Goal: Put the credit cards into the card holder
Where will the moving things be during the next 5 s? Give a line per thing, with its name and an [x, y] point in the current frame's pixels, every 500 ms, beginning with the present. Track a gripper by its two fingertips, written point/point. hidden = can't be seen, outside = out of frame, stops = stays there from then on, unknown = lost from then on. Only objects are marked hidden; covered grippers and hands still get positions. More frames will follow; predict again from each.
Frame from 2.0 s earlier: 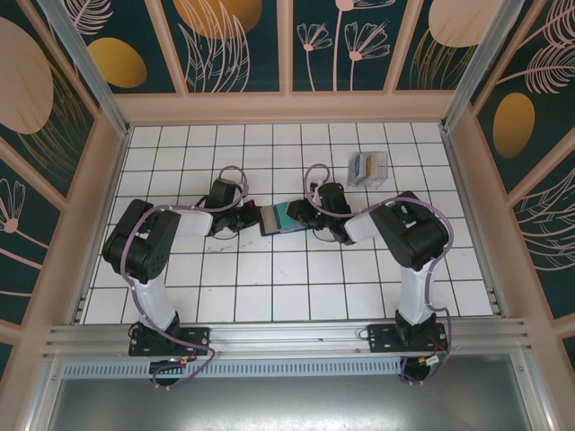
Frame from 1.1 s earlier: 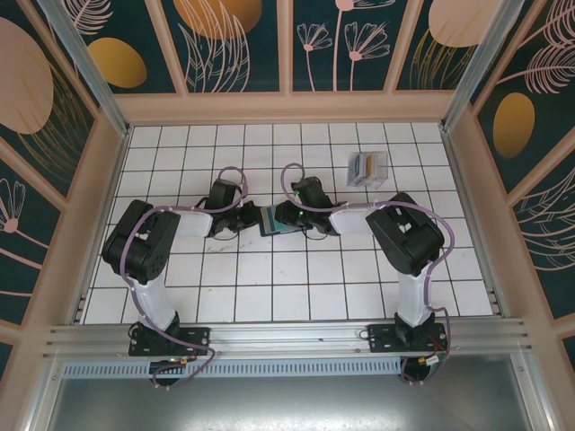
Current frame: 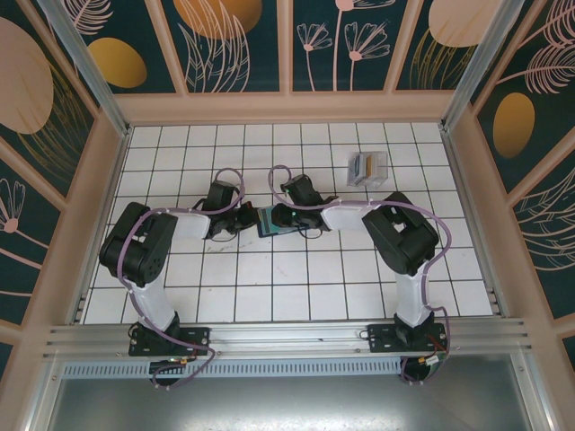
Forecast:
teal credit card: [276, 219] [273, 220] [271, 220] [270, 220] [270, 220] [269, 220] [268, 220] [268, 220] [266, 221] stops
robot's left gripper: [258, 218]/[258, 218] [250, 221]/[254, 220] [249, 223]/[253, 221] [250, 222]/[252, 220] [248, 221]/[251, 219] [249, 221]/[252, 219] [248, 224]/[251, 222] [248, 224]/[251, 222] [240, 222]/[247, 216] [234, 216]/[241, 210] [235, 214]/[247, 208]
robot's right gripper: [274, 218]/[279, 218] [281, 214]/[291, 214] [283, 222]/[295, 221] [268, 225]/[276, 225] [277, 208]/[286, 209] [286, 220]/[297, 221] [282, 224]/[292, 225] [277, 222]/[282, 223] [263, 219]/[270, 219] [275, 197]/[283, 198] [357, 150]/[383, 162]

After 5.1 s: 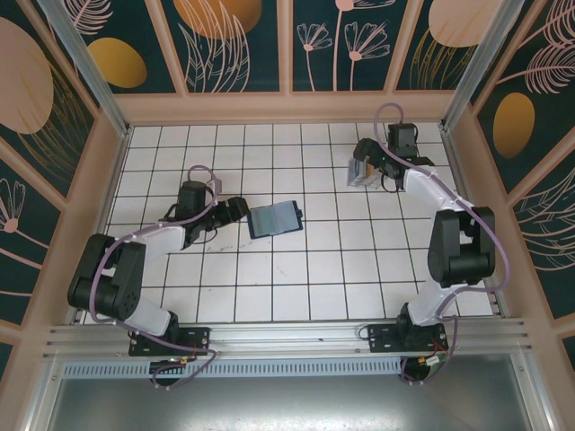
blue patterned credit card: hidden hidden hidden hidden hidden [365, 162] [366, 162] [354, 171] [296, 211] [288, 216] [284, 217]
robot's left gripper: [231, 213]/[247, 206] [208, 211]/[234, 203] [205, 215]/[231, 207] [203, 215]/[230, 206] [204, 217]/[230, 208] [205, 217]/[232, 208] [210, 216]/[235, 206] [218, 222]/[240, 210] [226, 233]/[247, 221] [233, 234]/[252, 223] [235, 233]/[252, 222]
robot's right gripper: [361, 151]/[387, 163] [359, 157]/[383, 170] [352, 154]/[375, 164] [349, 155]/[368, 163] [355, 156]/[368, 161] [365, 160]/[365, 160] [375, 160]/[375, 160] [360, 169]/[360, 169] [303, 207]/[303, 207] [292, 213]/[292, 213] [287, 214]/[287, 214]

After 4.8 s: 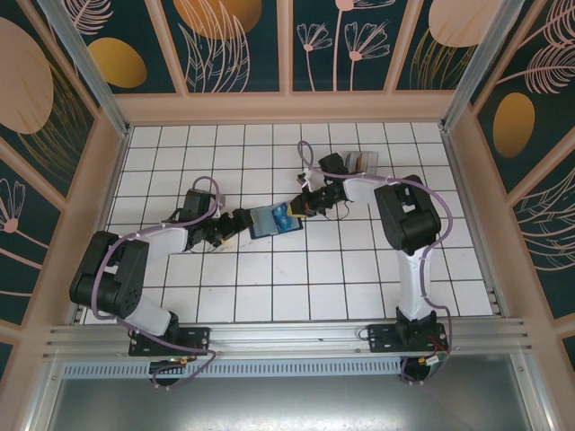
blue patterned credit card: [285, 217] [282, 217] [279, 212] [279, 213] [279, 215] [275, 218] [270, 219] [264, 221] stops
robot's left gripper: [234, 234]/[252, 222] [239, 233]/[250, 225] [239, 232]/[249, 225] [239, 233]/[249, 226] [241, 231]/[249, 226] [246, 229]/[249, 227] stops
robot's right gripper: [288, 214]/[288, 214] [286, 214]/[286, 214] [286, 208]/[286, 208] [283, 213]/[284, 213] [284, 213]/[284, 213] [280, 214]/[280, 214] [275, 216]/[275, 216] [268, 220]/[268, 220] [267, 219]/[270, 220] [271, 219]/[273, 219] [268, 221]/[268, 221]

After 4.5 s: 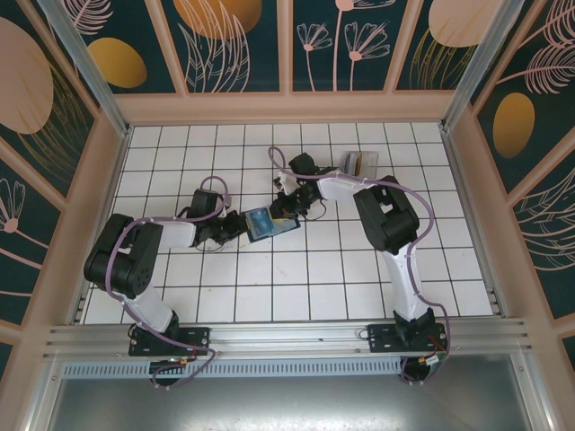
dark blue card holder: [271, 221] [271, 221] [271, 221] [271, 221] [270, 222] [269, 222] [269, 222] [269, 222] [268, 222] [264, 224] [256, 228]
blue patterned credit card: [262, 222] [261, 223] [260, 223] [259, 224] [257, 224] [256, 224] [255, 224] [255, 224] [255, 224] [253, 226] [247, 230]
robot's right gripper: [271, 219]/[273, 219] [268, 221]/[268, 221] [263, 223]/[266, 223] [263, 217]/[269, 217] [262, 223]/[269, 222] [261, 225]/[265, 224] [257, 225]/[263, 225] [288, 199]/[299, 197] [292, 216]/[299, 216] [293, 216]/[300, 215] [289, 212]/[290, 212]

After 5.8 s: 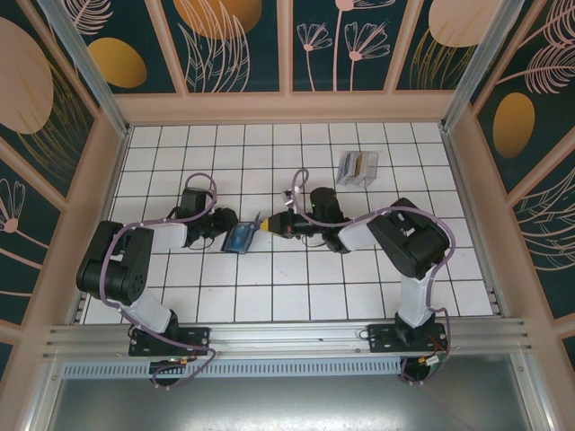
dark blue card holder: [243, 235] [245, 240] [249, 241] [250, 242] [251, 242] [247, 245] [244, 247] [241, 247] [239, 247] stops
robot's left gripper: [228, 223]/[235, 219] [229, 224]/[235, 220] [229, 225]/[236, 222] [230, 225]/[236, 221] [230, 225]/[236, 221] [222, 225]/[232, 219] [213, 242]/[224, 235] [212, 244]/[226, 235] [205, 248]/[220, 238] [215, 247]/[225, 239] [229, 224]/[236, 218]
robot's right gripper: [262, 226]/[262, 226] [261, 231]/[268, 232] [263, 222]/[277, 215] [263, 236]/[281, 226] [274, 230]/[282, 225] [277, 232]/[277, 232] [271, 233]/[272, 232] [268, 233]/[268, 233] [267, 233]/[268, 233] [262, 235]/[263, 235] [254, 237]/[254, 237]

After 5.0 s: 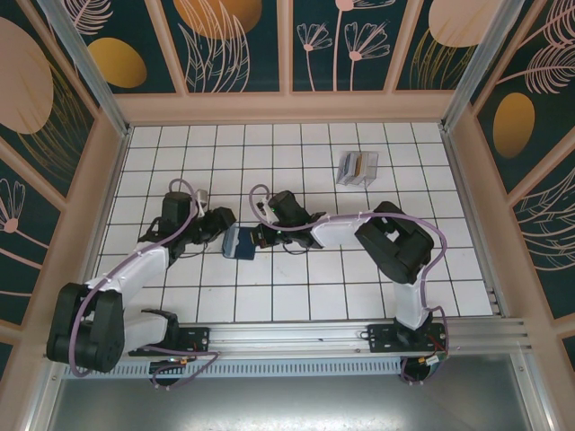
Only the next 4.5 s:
dark blue card holder: [239, 242] [248, 242] [256, 242] [256, 242] [256, 242] [254, 242] [252, 242] stops
robot's left gripper: [228, 224]/[236, 218] [247, 229]/[254, 223] [250, 230]/[257, 224] [250, 230]/[256, 224] [248, 230]/[255, 225] [248, 230]/[254, 224] [248, 230]/[253, 224] [248, 230]/[253, 222] [232, 229]/[238, 221] [236, 242]/[243, 237]
robot's right gripper: [254, 237]/[254, 237] [267, 237]/[267, 237] [268, 231]/[271, 231] [267, 232]/[271, 233] [265, 233]/[272, 233] [268, 232]/[268, 232] [267, 233]/[267, 233] [256, 231]/[256, 231] stops

